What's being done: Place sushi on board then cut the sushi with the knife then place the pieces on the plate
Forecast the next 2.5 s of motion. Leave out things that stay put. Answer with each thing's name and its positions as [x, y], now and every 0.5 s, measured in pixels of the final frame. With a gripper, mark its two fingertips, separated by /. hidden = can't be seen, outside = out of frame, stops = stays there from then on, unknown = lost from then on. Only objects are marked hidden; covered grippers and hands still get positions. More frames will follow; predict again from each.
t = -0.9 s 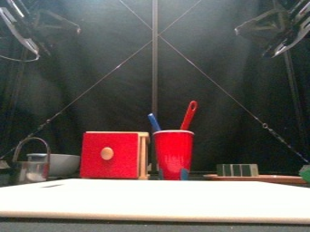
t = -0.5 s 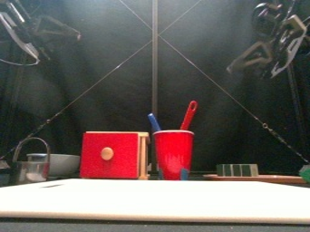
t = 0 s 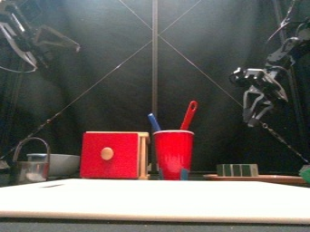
green toy sushi roll: [237, 170] [237, 170] [237, 170] [237, 170] [264, 131] [253, 125]
left gripper: [77, 50]/[78, 47] [76, 55]/[77, 52] [76, 59]/[77, 55] [75, 61]/[76, 58] [74, 62]/[76, 58] [76, 67]/[77, 64]
right gripper: [251, 126]/[246, 121] [243, 150]/[232, 147] [237, 165]/[227, 163] [234, 174]/[229, 173] [262, 133]/[267, 129] [238, 125]/[262, 124]

